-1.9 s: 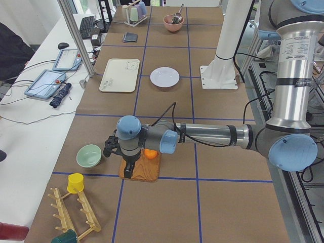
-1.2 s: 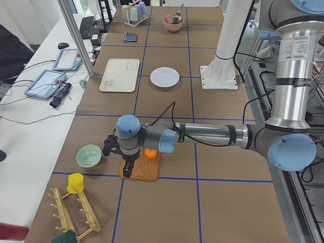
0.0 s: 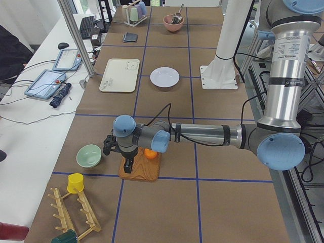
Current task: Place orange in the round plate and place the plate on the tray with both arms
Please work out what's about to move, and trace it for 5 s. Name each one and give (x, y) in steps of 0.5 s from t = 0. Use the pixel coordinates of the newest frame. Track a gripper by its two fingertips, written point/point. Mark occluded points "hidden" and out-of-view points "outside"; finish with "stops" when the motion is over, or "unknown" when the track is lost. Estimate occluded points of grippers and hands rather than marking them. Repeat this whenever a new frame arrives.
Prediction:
orange: (151, 152) (151, 152) (151, 152) (151, 152) (151, 151) (151, 151) (153, 122) (154, 85) (157, 76) (160, 76) (164, 76)
robot's left gripper: (131, 169)/(134, 153) (137, 156)/(139, 142) (143, 155)/(145, 141) (146, 157)/(148, 143) (150, 158)/(152, 144) (151, 158)/(153, 146) (144, 133)/(145, 123) (151, 88)/(149, 80) (163, 76)/(160, 70) (164, 79)/(161, 73) (165, 80)/(162, 74)

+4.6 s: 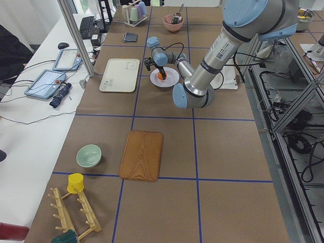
robot's left gripper: (165, 79)/(162, 74) (166, 80)/(162, 73) (157, 79)/(154, 71) (131, 89)/(131, 78) (117, 105)/(118, 93) (116, 110)/(117, 98) (116, 112)/(118, 100) stops
robot's right gripper: (164, 4)/(164, 1) (162, 3)/(162, 0) (153, 11)/(154, 8) (151, 28)/(153, 27) (152, 48)/(155, 49) (161, 59)/(164, 61) (164, 65)/(167, 66) (163, 66)/(166, 68) (163, 68)/(166, 69) stops

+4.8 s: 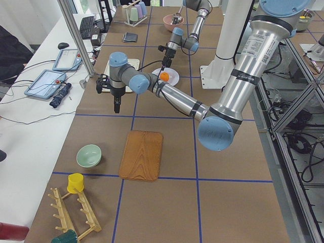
orange: (165, 76) (163, 79) (153, 77) (142, 74) hidden hidden hidden hidden hidden (116, 72) (116, 72)
white round plate: (165, 77) (164, 78) (156, 74) (146, 69) (137, 70) (129, 70) (122, 71) stops
robot's left gripper: (117, 113)/(118, 101) (117, 113)/(118, 101) (117, 113)/(118, 101) (117, 113)/(118, 101) (118, 113)/(119, 101) (118, 114)/(119, 102) (118, 114)/(119, 102) (118, 114)/(119, 103) (120, 118)/(121, 106) (124, 125)/(125, 112) (125, 136)/(127, 122)
robot's right gripper: (162, 70)/(166, 71) (162, 71)/(164, 72) (160, 69)/(160, 69) (146, 61)/(147, 61) (130, 58)/(130, 58) (124, 61)/(125, 61) (125, 60)/(127, 61) (130, 48)/(136, 47) (137, 23)/(142, 23) (151, 20)/(153, 18) (158, 9)/(158, 4)

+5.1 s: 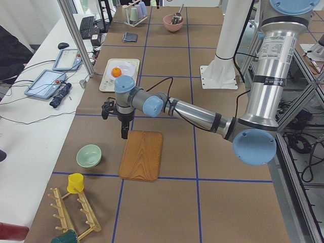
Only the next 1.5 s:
robot's left gripper: (125, 138)/(127, 125) (131, 161)/(136, 145) (141, 176)/(145, 159) (143, 178)/(146, 160)

